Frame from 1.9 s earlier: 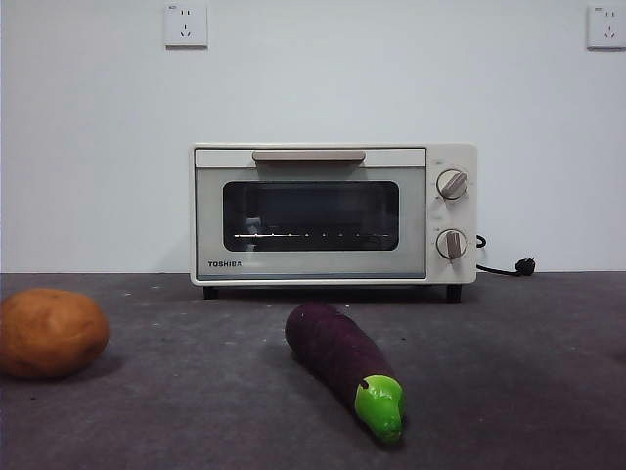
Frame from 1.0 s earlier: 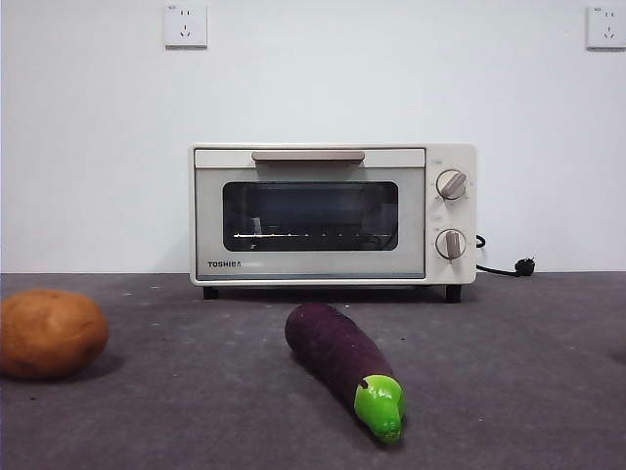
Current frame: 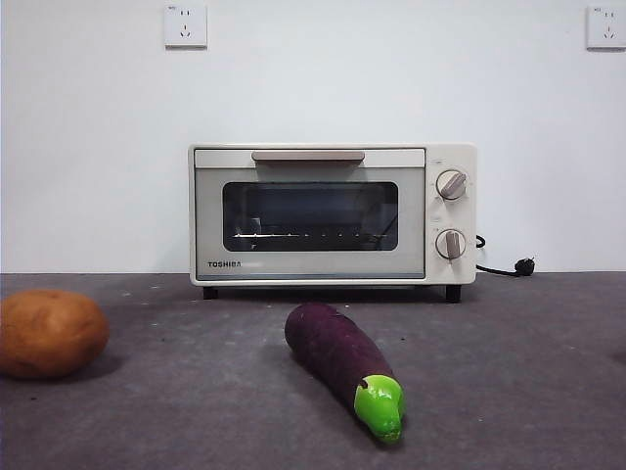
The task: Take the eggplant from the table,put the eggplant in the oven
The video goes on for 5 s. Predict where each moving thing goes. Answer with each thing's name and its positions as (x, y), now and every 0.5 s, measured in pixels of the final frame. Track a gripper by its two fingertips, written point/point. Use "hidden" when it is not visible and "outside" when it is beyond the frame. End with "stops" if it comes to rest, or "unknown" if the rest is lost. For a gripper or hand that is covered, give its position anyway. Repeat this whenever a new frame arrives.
left gripper: outside outside outside outside outside outside (281, 102)/(283, 99) (286, 135)/(288, 131) (284, 139)/(286, 136) (291, 150)/(294, 147) (314, 156)/(317, 152)

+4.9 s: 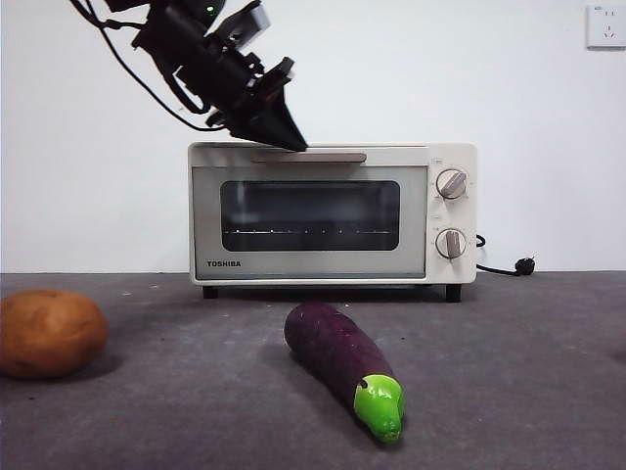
oven door with glass window: (309, 212) (309, 221) (310, 288) stops
left gripper: (303, 151)/(306, 147) (356, 175)/(359, 170) (422, 174)/(426, 169) (441, 113)/(445, 108) outside outside outside outside outside outside outside

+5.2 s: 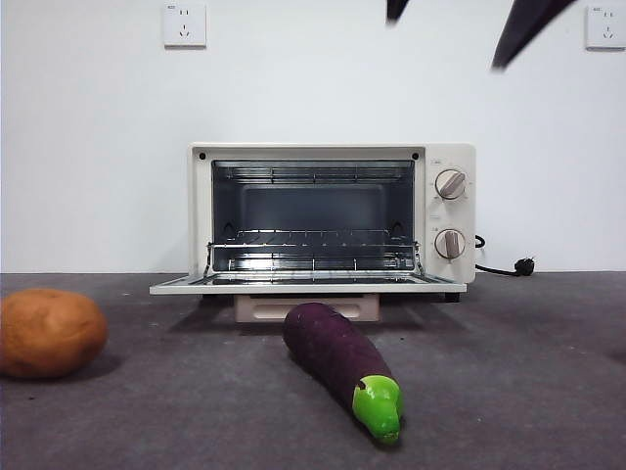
purple eggplant with green stem: (344, 366) (344, 366) (344, 364) (336, 322) (330, 191) (344, 187) (344, 200) (349, 213) (351, 225) stops
right gripper: (390, 23)/(496, 69) (329, 237)/(455, 261) (277, 402)/(418, 399) (324, 357)/(386, 342) (324, 215)/(366, 210) (336, 204)/(368, 209) (331, 209)/(355, 219) (334, 206)/(366, 220) (334, 205)/(378, 224) (334, 206)/(383, 227) (341, 161)/(392, 187)

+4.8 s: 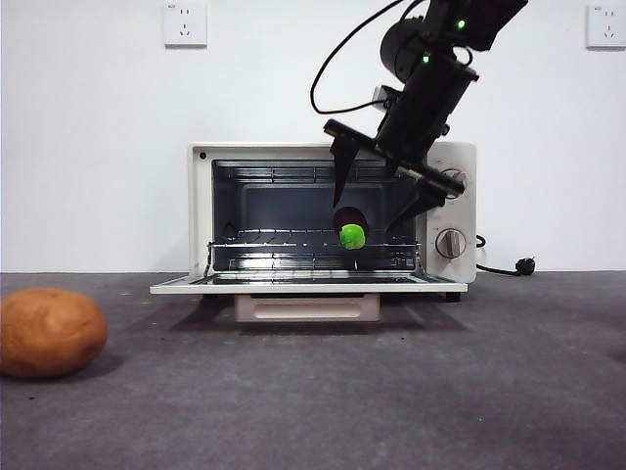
left gripper: outside outside outside outside outside outside outside (63, 124)/(66, 119) (85, 221)/(88, 216) (121, 285)/(126, 279) (153, 307)/(158, 301)
right gripper: (334, 208)/(384, 231) (353, 82)/(405, 110) outside outside outside outside outside outside outside outside outside

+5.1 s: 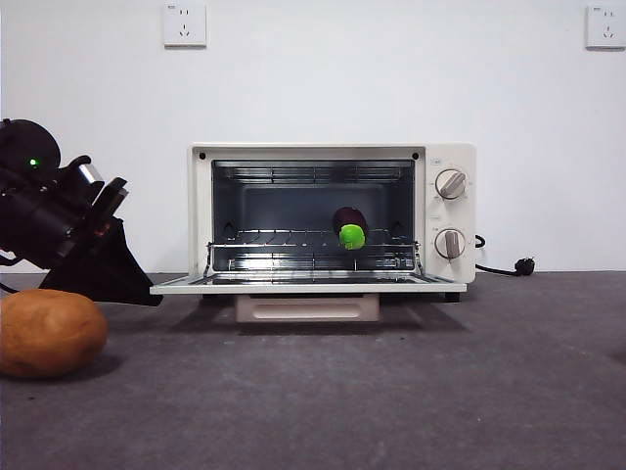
purple eggplant with green stem: (351, 227) (351, 225) (351, 214) (349, 210) (343, 218) stops
oven door with glass window: (310, 288) (310, 283) (310, 249) (309, 223) (309, 212) stops
left gripper: (158, 305)/(162, 298) (166, 301)/(170, 294) (183, 263)/(186, 258) (198, 218)/(200, 214) (208, 174)/(210, 169) (208, 156)/(210, 151) (205, 72)/(207, 68) (180, 38)/(182, 33) outside outside outside

